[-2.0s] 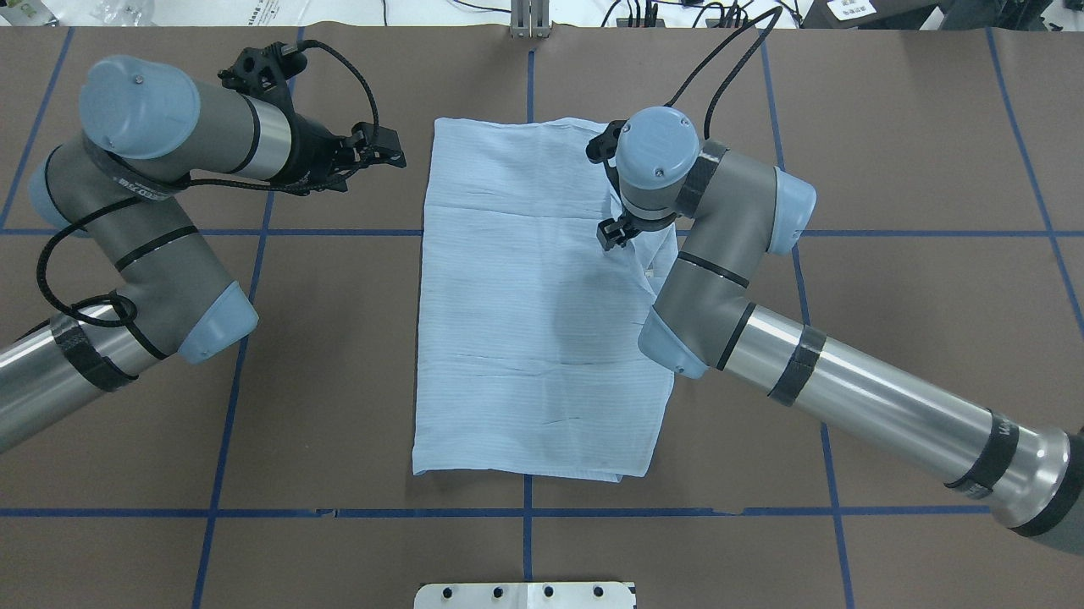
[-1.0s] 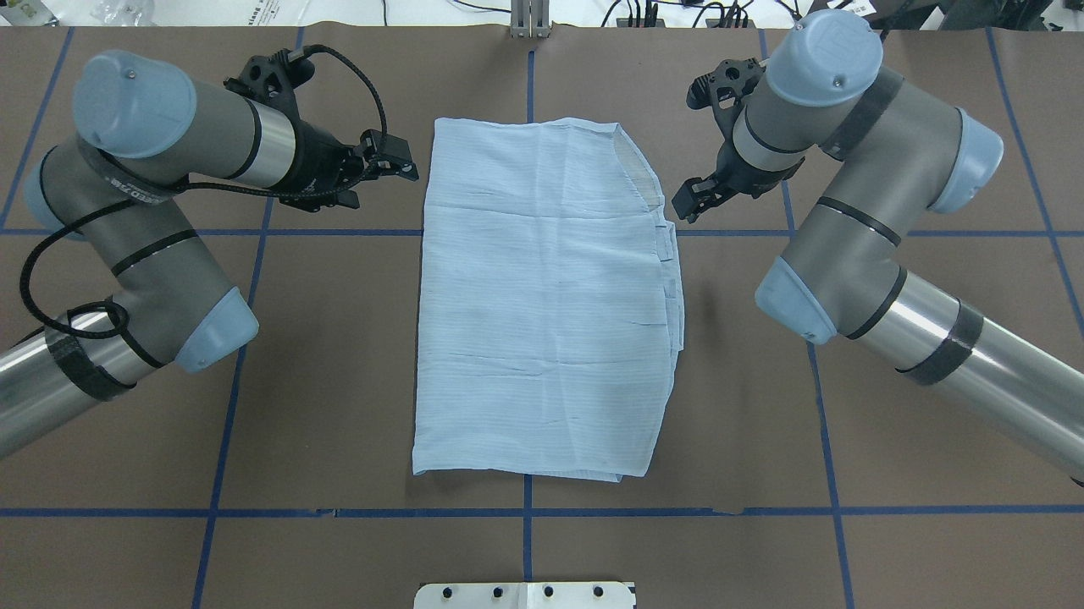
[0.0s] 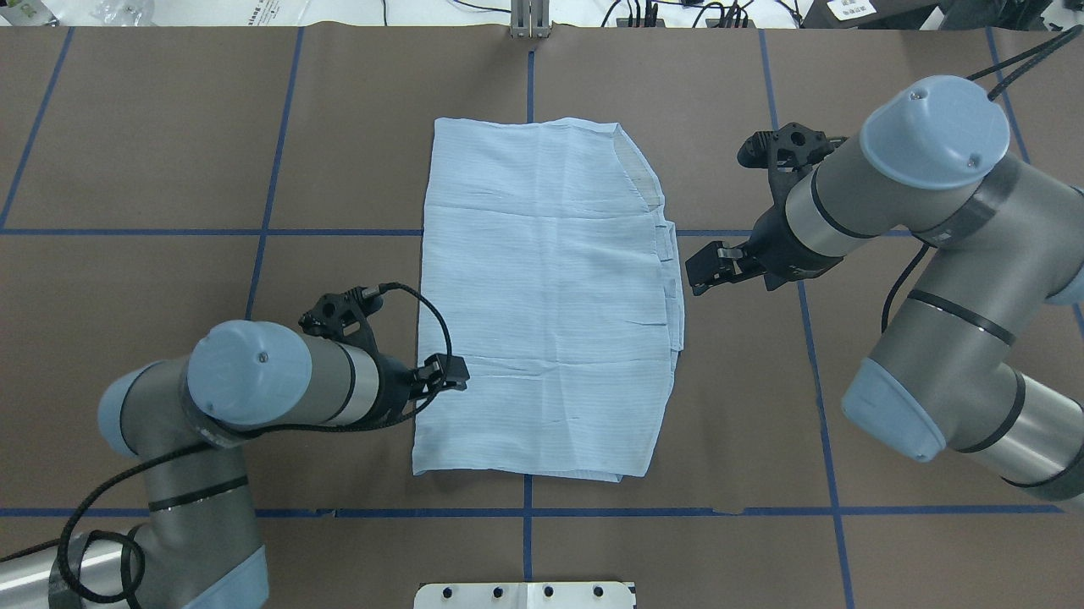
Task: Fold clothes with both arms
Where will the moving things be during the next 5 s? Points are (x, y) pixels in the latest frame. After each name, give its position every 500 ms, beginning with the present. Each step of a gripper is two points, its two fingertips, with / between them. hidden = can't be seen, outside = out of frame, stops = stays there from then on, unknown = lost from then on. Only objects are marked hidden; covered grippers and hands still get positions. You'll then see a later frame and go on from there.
robot's left gripper: (403, 404)/(460, 379) (409, 451)/(464, 425) (407, 458)/(458, 434) (409, 461)/(454, 440) (426, 455)/(441, 448) (434, 451)/(435, 451) stops
robot's right gripper: (699, 286)/(766, 281) (690, 298)/(758, 295) (688, 300)/(756, 297) (689, 302)/(756, 298) (688, 303)/(756, 299) (668, 326)/(737, 328) (614, 396)/(682, 416) (595, 439)/(657, 470) (588, 448)/(648, 479) stops

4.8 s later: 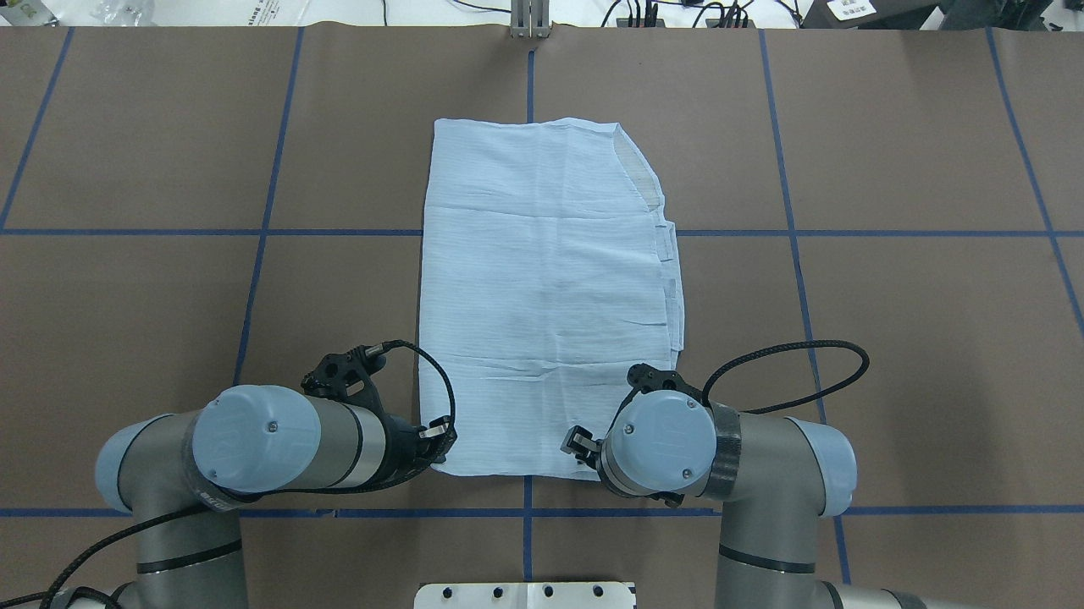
robot's right gripper: (589, 456)/(648, 486) (587, 456)/(647, 486) (586, 456)/(646, 486) (586, 464)/(646, 493) (587, 462)/(647, 492) (589, 453)/(648, 483) (592, 455)/(645, 482) (598, 460)/(635, 478) (608, 463)/(620, 469) (609, 463)/(612, 464) (605, 453)/(607, 455)

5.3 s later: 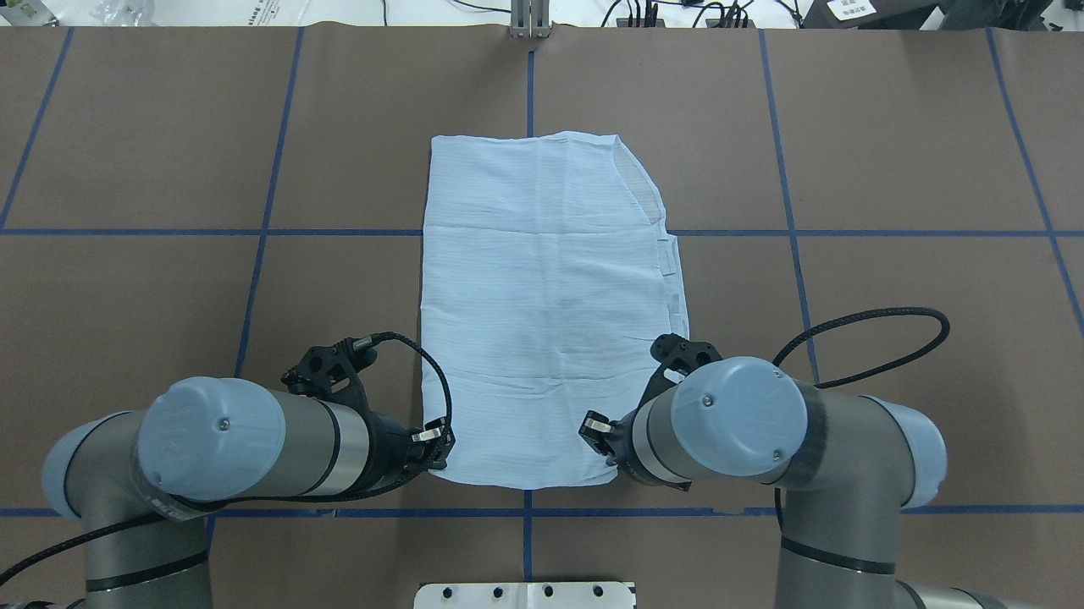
light blue shirt: (547, 313) (546, 351) (546, 361) (548, 351) (548, 343) (547, 340) stops
robot's left gripper: (439, 458)/(440, 458) (433, 485)/(433, 485) (424, 542)/(425, 542) (427, 474)/(427, 474) (439, 414)/(440, 414) (432, 358)/(432, 358) (447, 308)/(448, 308) (446, 276)/(447, 276) (451, 265)/(451, 265) (437, 249)/(451, 241) (397, 232)/(445, 202)
robot's right gripper: (614, 457)/(616, 458) (620, 480)/(623, 482) (618, 513)/(621, 514) (615, 443)/(617, 444) (621, 345)/(623, 346) (602, 315)/(604, 316) (602, 298)/(604, 299) (594, 278)/(596, 279) (588, 265)/(591, 267) (578, 246)/(604, 260) (553, 225)/(610, 255)

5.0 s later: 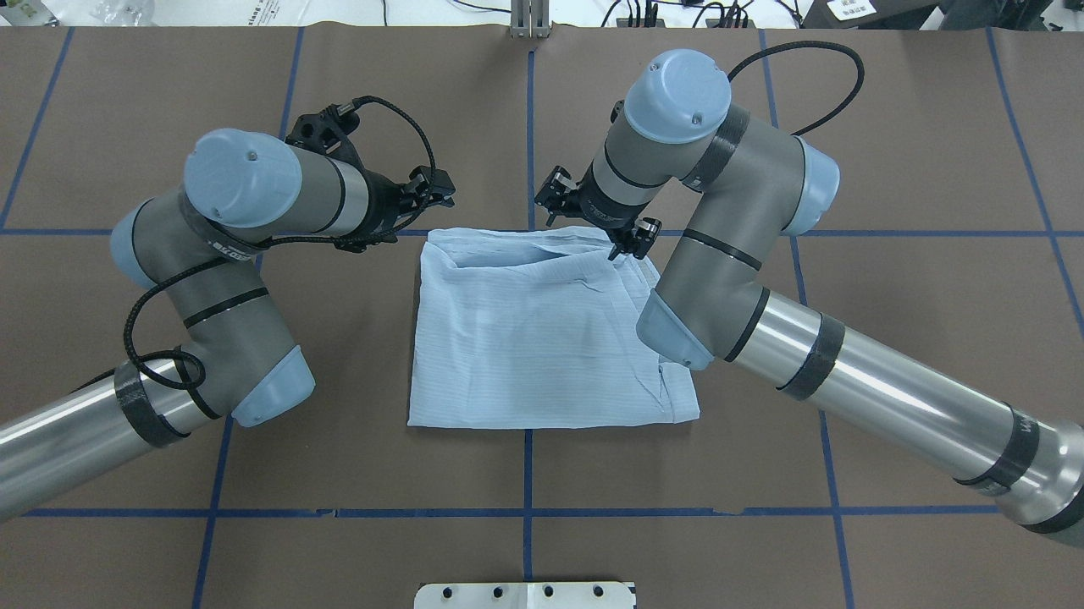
robot's left gripper: (398, 232)/(445, 203) (353, 206)/(406, 177) (338, 198)/(392, 170) (335, 201)/(388, 173) (332, 201)/(386, 173) (303, 185)/(358, 163) (192, 164)/(251, 156) (6, 138)/(72, 151) outside outside outside
robot's right gripper: (554, 224)/(611, 254) (519, 292)/(580, 307) (526, 303)/(585, 301) (523, 256)/(582, 250) (531, 209)/(590, 203) (571, 141)/(633, 138) (735, 86)/(798, 79) (966, 85)/(1025, 71) (1066, 151)/outside outside outside

